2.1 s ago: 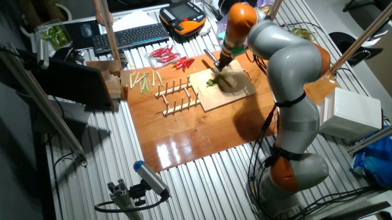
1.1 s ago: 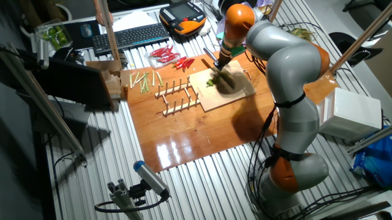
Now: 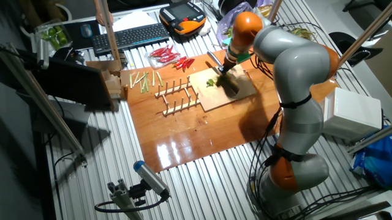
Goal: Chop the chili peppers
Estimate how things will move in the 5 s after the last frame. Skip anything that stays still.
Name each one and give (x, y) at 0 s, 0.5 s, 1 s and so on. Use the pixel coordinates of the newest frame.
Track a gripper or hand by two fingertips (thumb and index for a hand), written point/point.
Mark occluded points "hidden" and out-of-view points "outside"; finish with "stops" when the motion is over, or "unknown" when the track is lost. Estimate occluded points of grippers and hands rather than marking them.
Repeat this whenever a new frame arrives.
gripper: (220, 75)/(221, 75) (222, 73)/(222, 73) (221, 66)/(221, 66) (221, 67)/(222, 67) (224, 68)/(224, 68) (224, 67)/(224, 67) (223, 68)/(224, 68) (223, 69)/(223, 69) (223, 69)/(223, 70) (223, 71)/(223, 71) (221, 72)/(221, 72)

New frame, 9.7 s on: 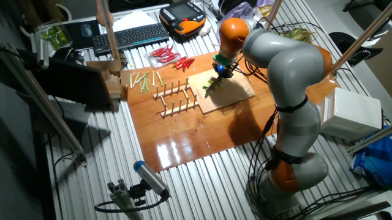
steel cleaver: (216, 82) (219, 76) (216, 71) (210, 68) (205, 67) (205, 70) (206, 70) (204, 72) (195, 77) (186, 83) (184, 86)
gripper: (218, 79)/(218, 79) (221, 72)/(222, 72) (216, 67)/(216, 67) (210, 65)/(210, 65) (205, 63)/(205, 63) (202, 67)/(203, 67) (203, 66)/(204, 66) (202, 67)/(202, 67) (192, 70)/(192, 70) (183, 76)/(183, 76) (184, 79)/(184, 79)

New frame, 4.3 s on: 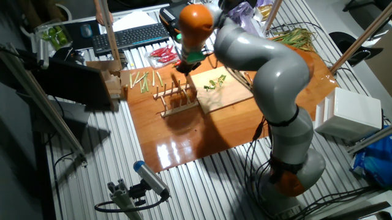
steel cleaver: (186, 82) (185, 85) (183, 88) (182, 90) (186, 92) (186, 93) (185, 92) (184, 92) stops
human hand: (100, 23)/(105, 26) (100, 23)/(105, 26) (100, 23)/(105, 26) (100, 23)/(105, 26) (100, 23)/(105, 26) (100, 23)/(105, 26) (100, 23)/(105, 26) (100, 23)/(105, 26) (100, 23)/(105, 26) (101, 23)/(106, 26) (120, 19)/(127, 21)
gripper: (186, 74)/(186, 74) (183, 78)/(184, 78) (184, 80)/(185, 80) (185, 84)/(185, 84) (186, 87)/(187, 87) (186, 88)/(187, 88) (186, 89)/(187, 89) (184, 87)/(189, 86) (190, 82)/(195, 80) (201, 73)/(202, 73) (213, 66)/(213, 66)

